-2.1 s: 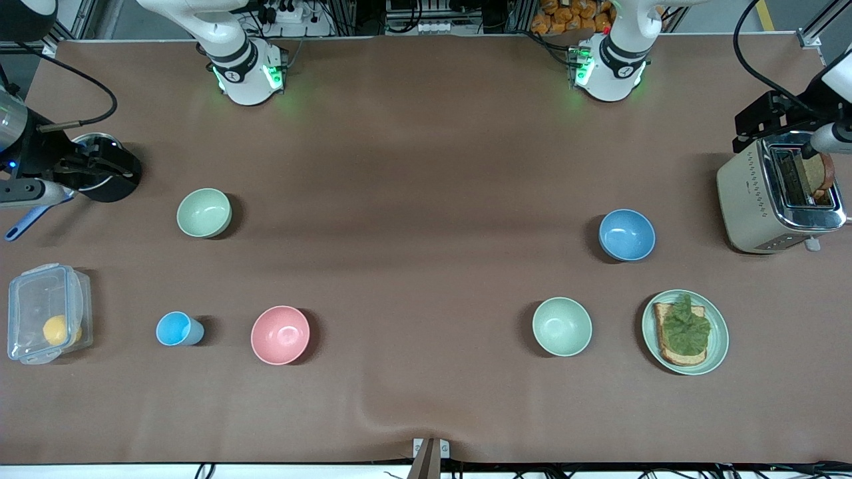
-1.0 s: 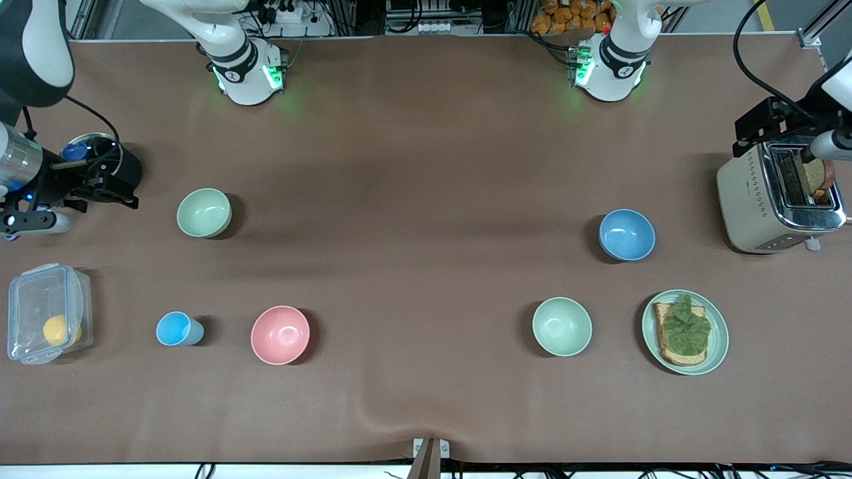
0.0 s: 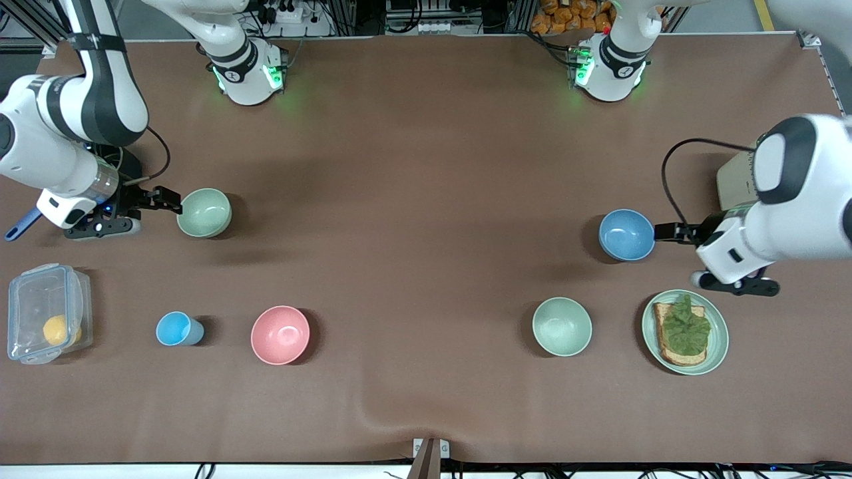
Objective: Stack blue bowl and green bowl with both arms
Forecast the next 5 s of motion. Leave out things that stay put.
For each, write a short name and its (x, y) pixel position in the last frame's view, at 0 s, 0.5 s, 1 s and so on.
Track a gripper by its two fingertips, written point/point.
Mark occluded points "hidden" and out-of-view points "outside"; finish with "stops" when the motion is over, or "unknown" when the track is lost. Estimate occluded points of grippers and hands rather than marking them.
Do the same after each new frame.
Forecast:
green bowl: (204, 213) (204, 213) (204, 213) (203, 213) (204, 216) (207, 217) (233, 217) (283, 216) (344, 213) (415, 205) (434, 208)
blue bowl: (627, 236) (627, 236) (627, 236) (627, 236) (627, 242) (634, 238) (630, 231) (610, 228) (582, 224) (576, 224) (556, 221)
robot's left gripper: (657, 237)/(701, 242) (652, 241)/(689, 240) (640, 239)/(674, 237) (634, 243)/(663, 241) (641, 243)/(646, 243) (657, 241)/(660, 241) (657, 233)/(659, 233) (640, 232)/(643, 232) (605, 226)/(608, 226) (601, 226)/(603, 226) (580, 222)/(582, 222)
robot's right gripper: (140, 216)/(178, 211) (142, 217)/(177, 212) (154, 223)/(180, 219) (167, 224)/(184, 222) (176, 223)/(178, 223) (184, 218)/(185, 218) (206, 216)/(208, 216) (259, 210)/(261, 210) (320, 202)/(322, 203) (397, 192)/(398, 193) (427, 201)/(428, 202)

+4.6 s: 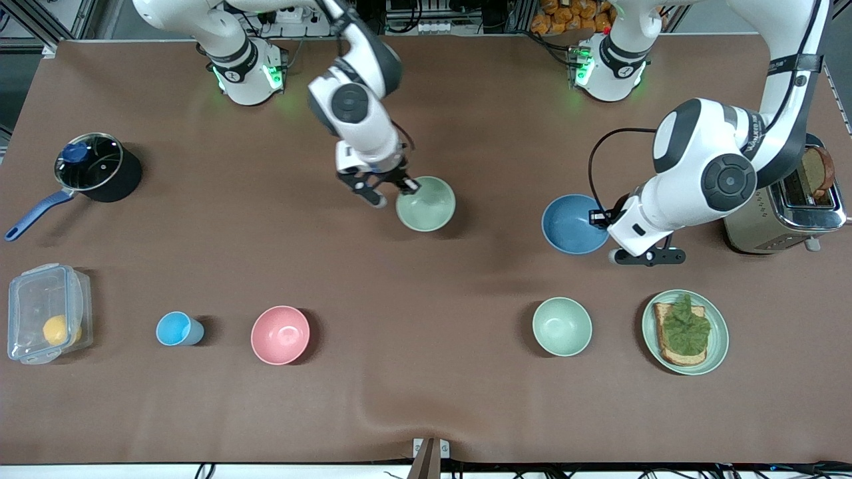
green bowl: (425, 204) (436, 209) (447, 214) stops
blue bowl: (575, 224) (553, 220) (530, 217) (515, 214) (493, 209) (472, 208) (457, 208) (452, 210) stops
robot's left gripper: (599, 226)/(602, 225) (577, 222)/(579, 222) (552, 217)/(555, 217) (539, 216)/(542, 216) (515, 209)/(518, 209) (489, 204)/(491, 204) (479, 207)/(482, 207) (470, 206)/(472, 206) (466, 207)/(470, 207) (459, 213)/(487, 210) (502, 231)/(542, 224)
robot's right gripper: (406, 191)/(407, 192) (428, 202)/(429, 203) (426, 198)/(435, 206) (413, 198)/(436, 220) (399, 211)/(412, 240) (393, 217)/(398, 249) (410, 210)/(415, 242) (409, 211)/(413, 243) (409, 211)/(413, 242) (410, 210)/(414, 242) (397, 208)/(405, 240)

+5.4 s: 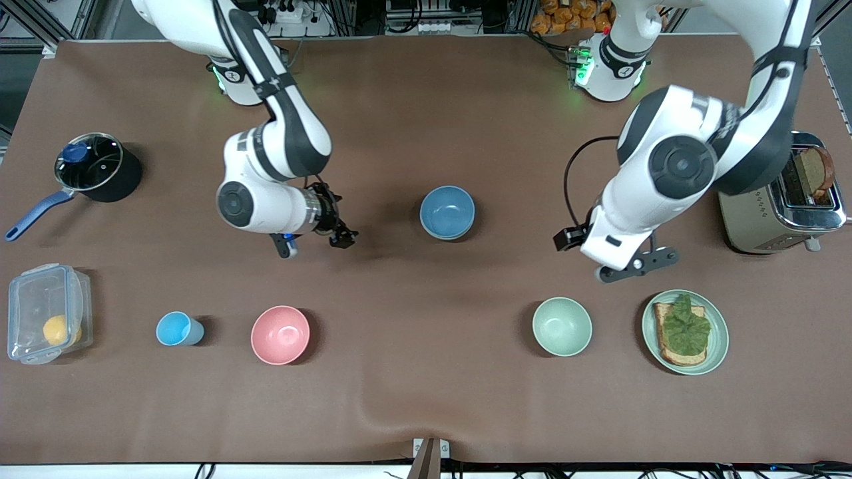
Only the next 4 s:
robot's left gripper: (565, 246)/(608, 233) (614, 224)/(664, 215) (705, 183)/(763, 178) (708, 153)/(768, 152) (696, 154)/(755, 156) (683, 161)/(739, 160) (684, 160)/(740, 159) (686, 158)/(743, 161) (689, 158)/(747, 162)
robot's right gripper: (340, 201)/(355, 233) (314, 196)/(333, 228) (262, 192)/(288, 222) (185, 195)/(215, 222) (128, 186)/(161, 207) (54, 141)/(96, 156) (44, 145)/(90, 157) (56, 150)/(104, 160) (56, 150)/(105, 160)

